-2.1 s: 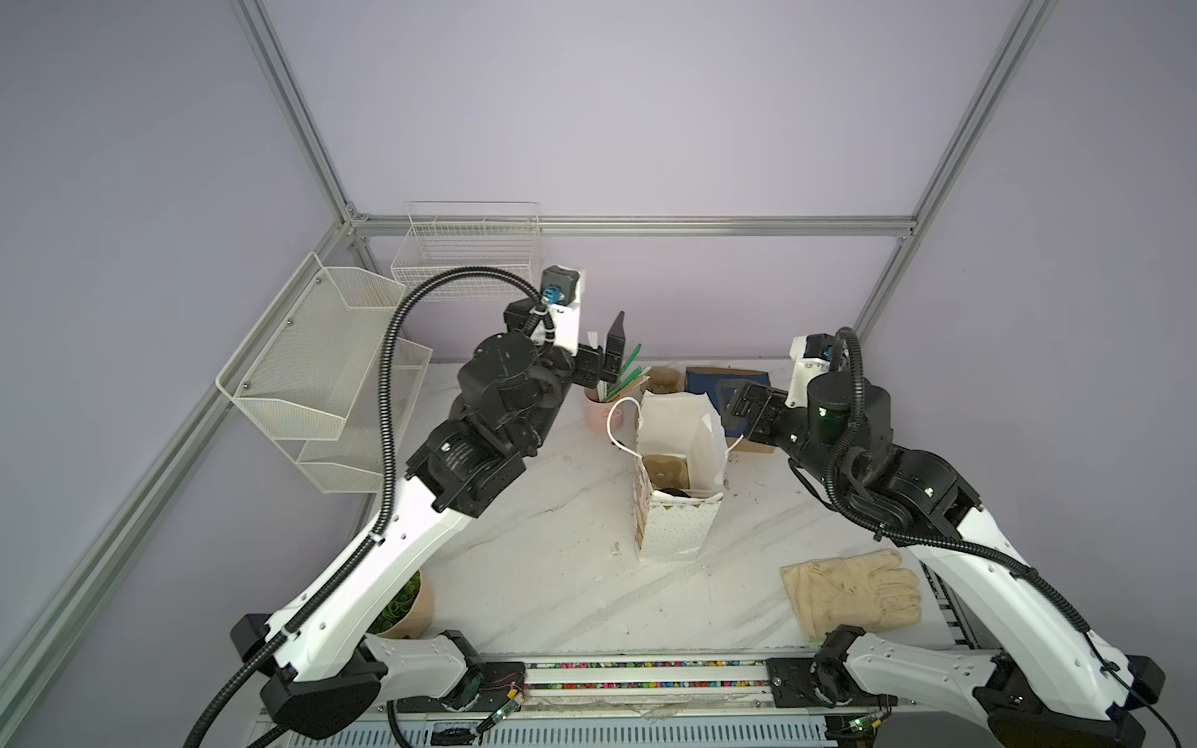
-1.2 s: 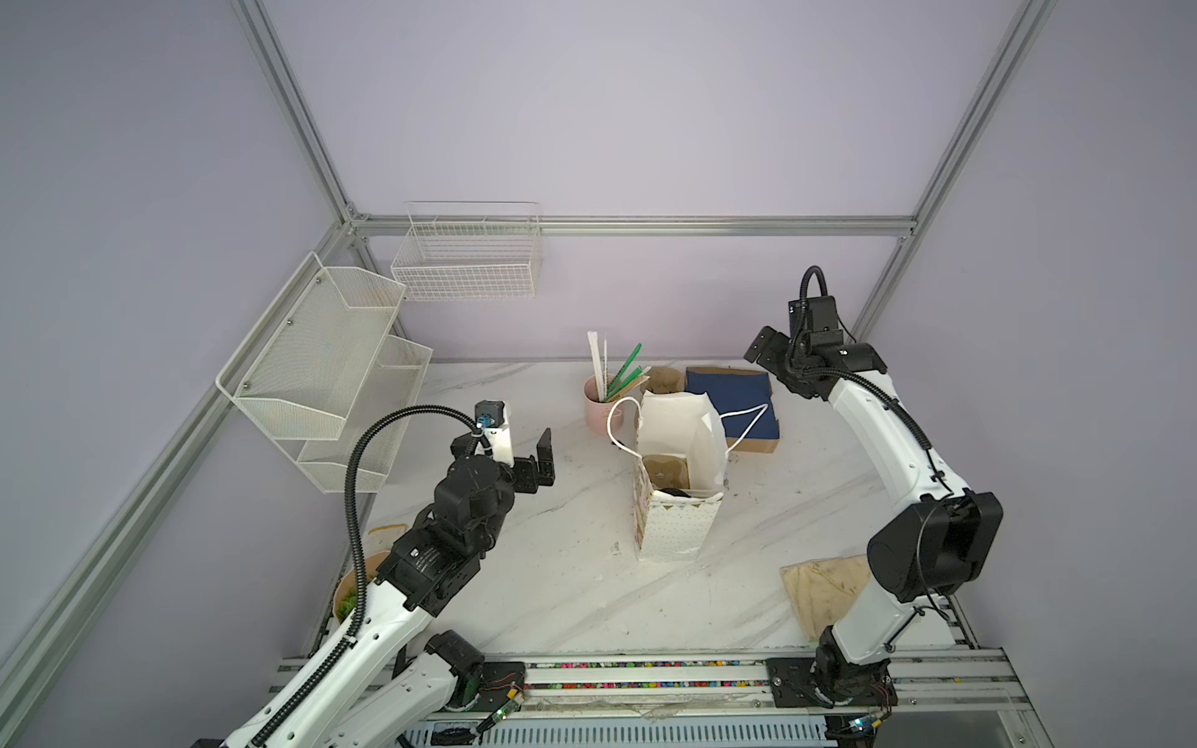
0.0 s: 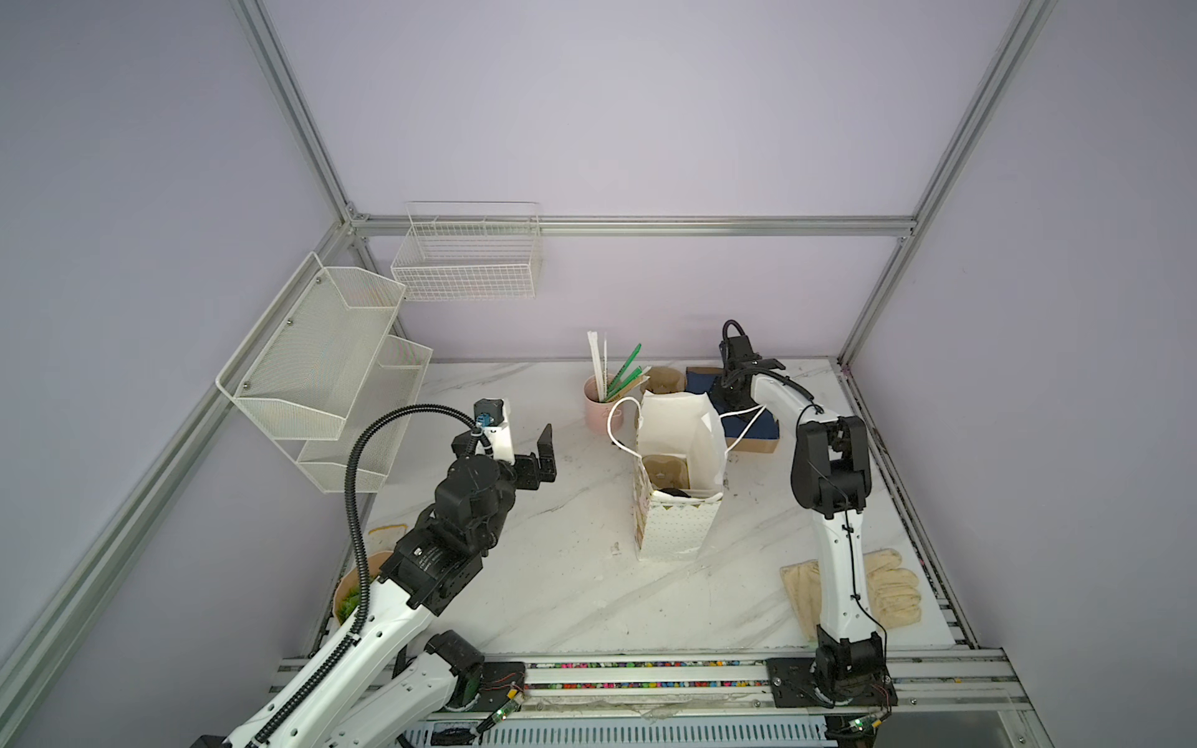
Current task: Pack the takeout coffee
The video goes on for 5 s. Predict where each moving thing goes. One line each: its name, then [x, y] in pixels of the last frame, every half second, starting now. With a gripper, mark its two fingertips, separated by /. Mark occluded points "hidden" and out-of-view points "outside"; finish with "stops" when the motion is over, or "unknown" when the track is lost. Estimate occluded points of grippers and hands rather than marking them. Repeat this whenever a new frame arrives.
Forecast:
robot's right gripper: [713, 400]/[740, 414] [714, 402]/[733, 412] [715, 403]/[728, 410] [716, 404]/[725, 409] [720, 405]/[724, 408] [716, 398]/[730, 405] [706, 400]/[733, 415] [714, 408]/[722, 412] [718, 406]/[719, 407] [721, 392]/[722, 393] [723, 389]/[725, 390]

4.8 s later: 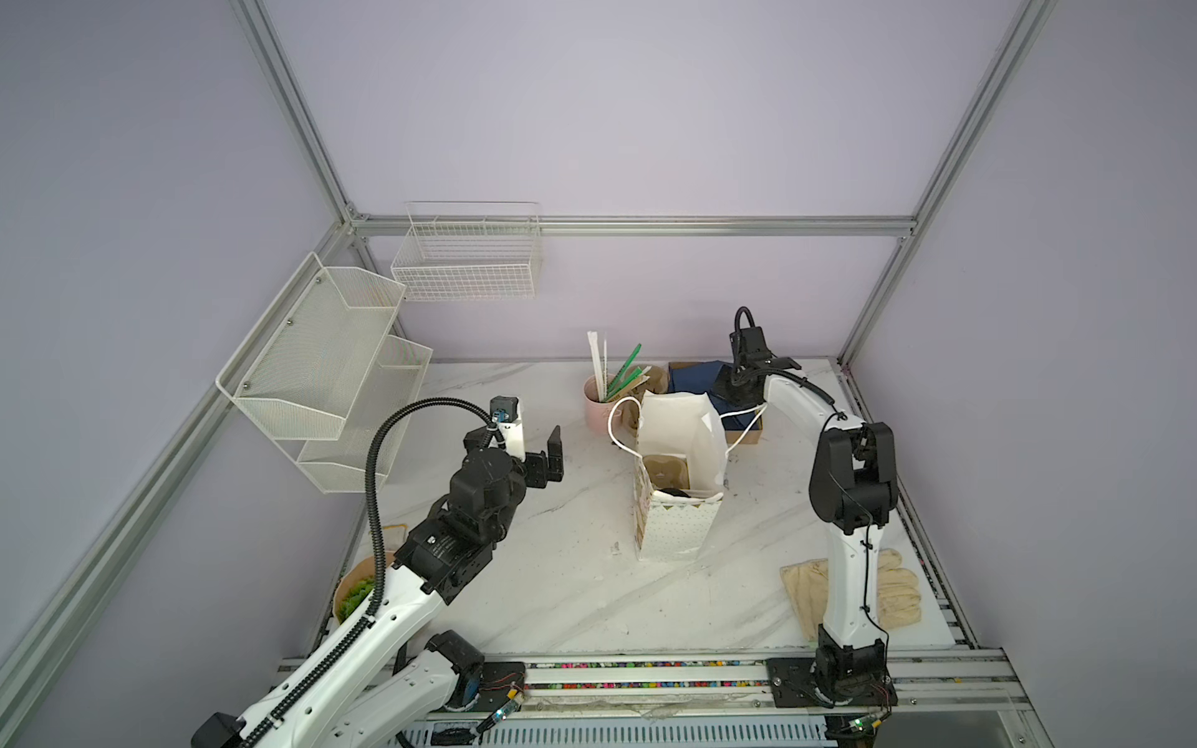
navy blue napkin: [716, 395] [720, 389] [724, 383] [733, 369] [747, 346] [757, 327] [763, 309] [749, 328] [703, 398] [693, 420] [682, 439]
robot's right gripper: [722, 393]/[723, 393] [724, 385]/[726, 386] [732, 379]/[733, 379] [739, 362]/[740, 363] [754, 343]/[755, 344] [772, 323]/[773, 324] [787, 298]/[787, 299] [757, 333]/[758, 334] [713, 401]/[714, 401] [681, 433]/[683, 433] [679, 451]/[681, 451]

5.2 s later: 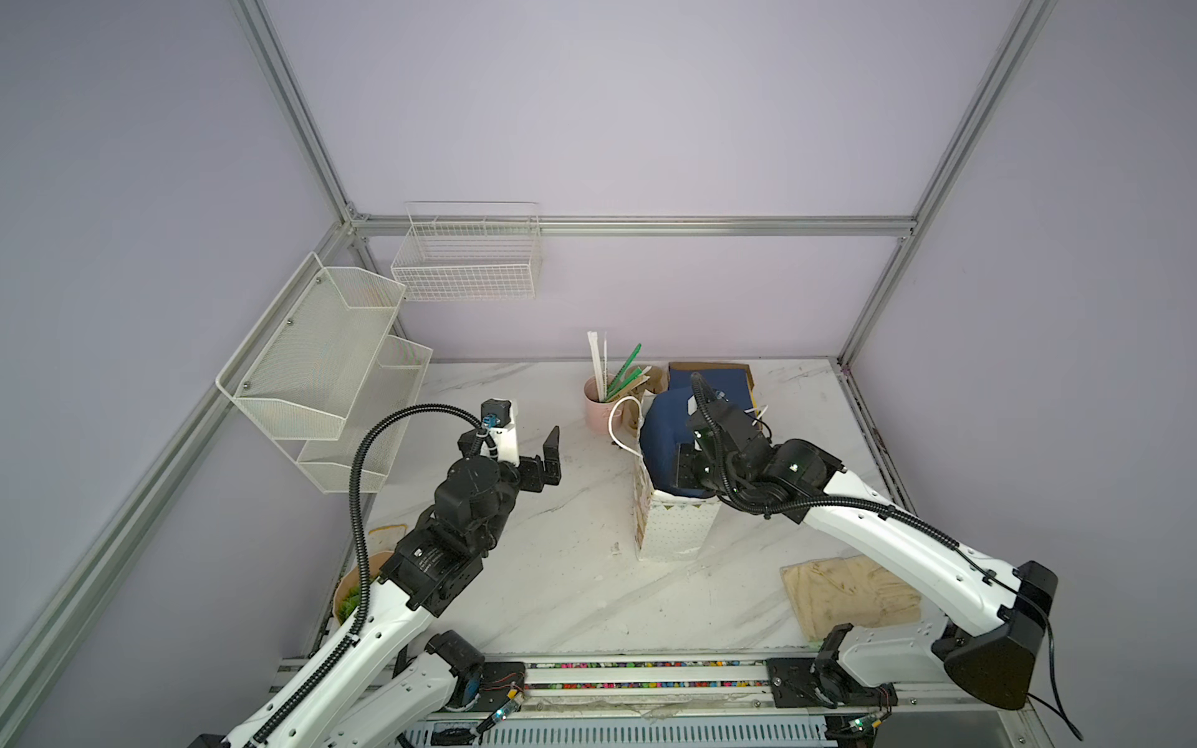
robot's left gripper: [499, 422]/[557, 429] [499, 422]/[557, 429] [500, 422]/[558, 430] [500, 422]/[558, 430] [501, 426]/[559, 432] [498, 434]/[555, 439] [483, 445]/[539, 444] [473, 449]/[527, 445] [451, 452]/[504, 443] [440, 455]/[488, 445] [445, 457]/[491, 448]
robot's right gripper: [674, 460]/[676, 460] [664, 460]/[671, 460] [658, 434]/[681, 436] [719, 360]/[775, 375] [808, 383]/[866, 417] [834, 398]/[882, 432] [812, 421]/[857, 448] [791, 429]/[835, 450] [772, 429]/[816, 442] stops

